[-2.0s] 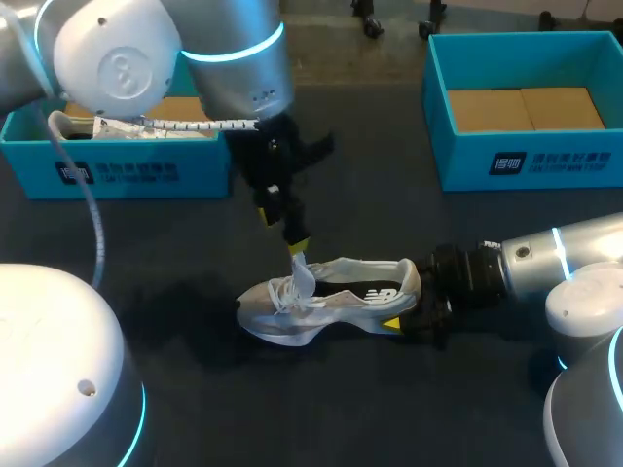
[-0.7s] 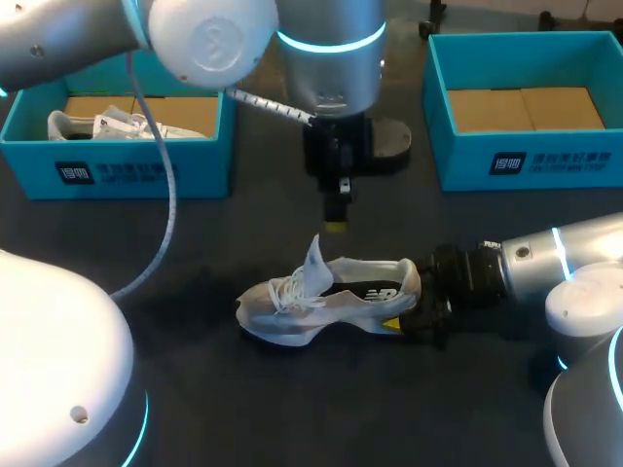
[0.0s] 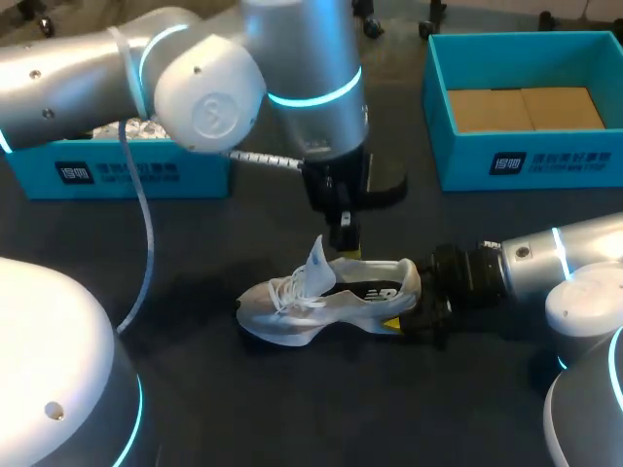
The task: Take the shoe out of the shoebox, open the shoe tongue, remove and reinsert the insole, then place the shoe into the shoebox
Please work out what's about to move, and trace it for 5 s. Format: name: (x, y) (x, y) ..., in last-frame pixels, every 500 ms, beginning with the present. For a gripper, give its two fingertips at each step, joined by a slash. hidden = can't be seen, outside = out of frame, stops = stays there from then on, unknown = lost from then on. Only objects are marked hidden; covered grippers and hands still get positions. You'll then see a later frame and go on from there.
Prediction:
robot's left gripper: (353, 257)/(353, 257) (357, 280)/(357, 281) (365, 284)/(365, 285) (363, 295)/(363, 295) (361, 300)/(361, 301) (362, 305)/(360, 312) (367, 299)/(363, 316) (365, 296)/(360, 317) (360, 304)/(359, 306) (356, 295)/(356, 297) (345, 279)/(345, 280)

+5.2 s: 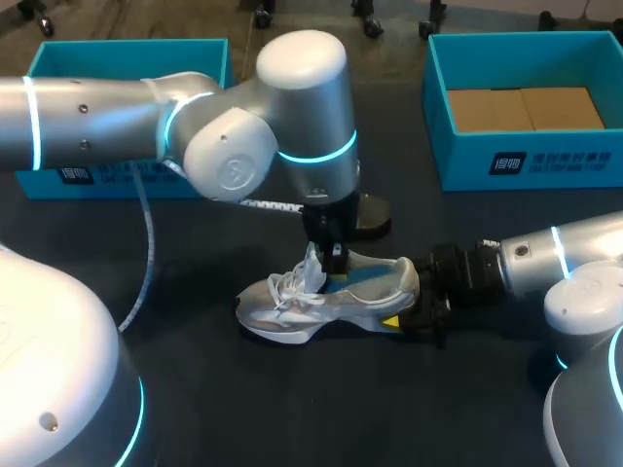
blue and black insole: (331, 288) (331, 282) (341, 279) (350, 279) (360, 279) (360, 279) (360, 279) (361, 279) (361, 279) (368, 273) (375, 267)
robot's left gripper: (340, 276)/(340, 277) (338, 270)/(338, 272) (357, 263)/(357, 265) (370, 261)/(370, 262) (377, 254)/(376, 272) (380, 258)/(378, 290) (383, 268)/(384, 295) (385, 263)/(389, 289) (386, 268)/(390, 290) (392, 274)/(392, 276) (398, 260)/(399, 263)

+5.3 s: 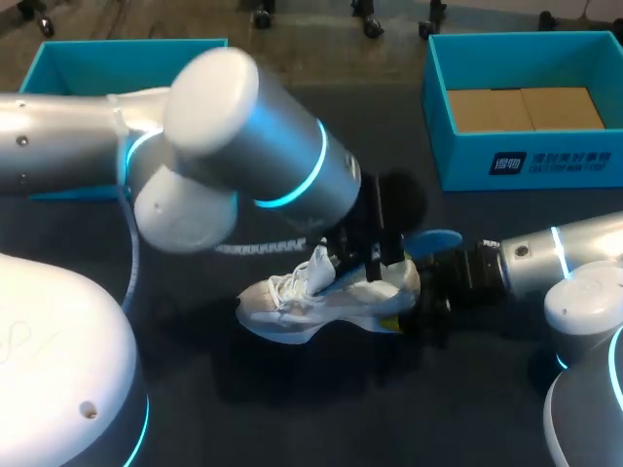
blue and black insole: (380, 263) (385, 240) (376, 211) (356, 173) (338, 145) (329, 138) (340, 126) (354, 110) (366, 114) (379, 143) (380, 179)
robot's left gripper: (404, 254)/(405, 256) (415, 226)/(415, 229) (399, 202)/(399, 204) (388, 154)/(388, 157) (341, 125)/(341, 128) (343, 122)/(343, 124) (356, 101)/(356, 103) (367, 66)/(367, 67) (375, 48)/(375, 48) (391, 86)/(391, 86) (393, 142)/(393, 141)

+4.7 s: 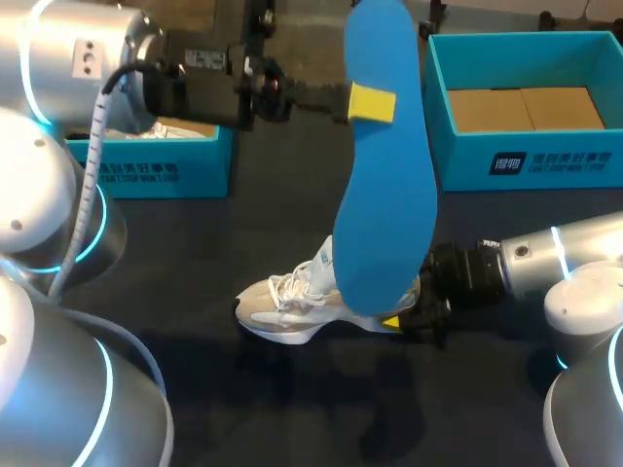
blue and black insole: (385, 161) (378, 191) stops
robot's left gripper: (394, 111)/(395, 110) (386, 143)/(386, 142) (381, 149)/(381, 148) stops
robot's right gripper: (380, 323)/(379, 284) (380, 323)/(379, 284) (380, 323)/(379, 284) (380, 325)/(379, 282) (380, 315)/(380, 272) (379, 306)/(378, 264) (383, 300)/(380, 258) (384, 298)/(378, 255) (386, 292)/(379, 248) (392, 283)/(381, 238) (390, 277)/(376, 232)

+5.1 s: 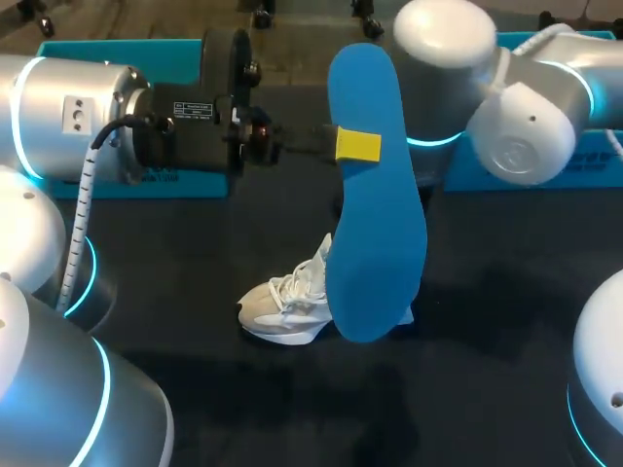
white and beige sneaker: (326, 297) (326, 297) (326, 297) (326, 297) (326, 297) (327, 296) (315, 266) (311, 250) (311, 251) (311, 252) (307, 243)
robot's right gripper: (388, 278)/(374, 234) (384, 281)/(371, 235) (384, 273)/(371, 228) (370, 268)/(356, 227) (363, 280)/(354, 251) (357, 271)/(357, 270) (350, 259)/(351, 257) (350, 255)/(350, 253) (352, 256)/(353, 255) (351, 252)/(352, 251) (339, 249)/(341, 249)

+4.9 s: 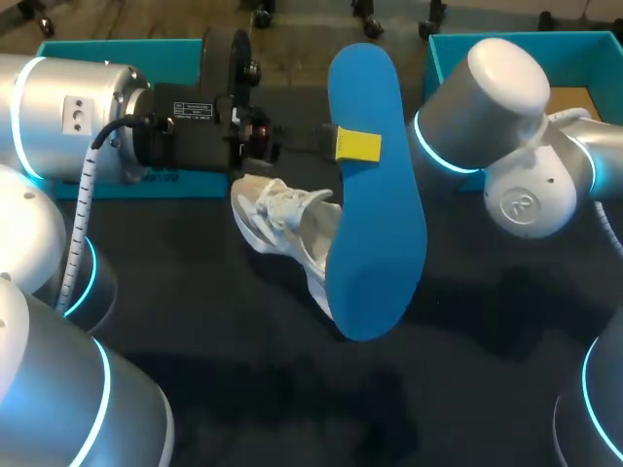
white and beige sneaker: (304, 242) (318, 245) (321, 244) (337, 253) (343, 259) (345, 263) stops
robot's right gripper: (343, 250)/(344, 249) (342, 267)/(344, 267) (344, 267)/(346, 267) (357, 271)/(360, 272) (365, 284)/(367, 284) (352, 288)/(371, 291) (337, 264)/(383, 275) (356, 248)/(395, 263) (372, 243)/(404, 262) (372, 226)/(398, 255) (399, 206)/(416, 239)

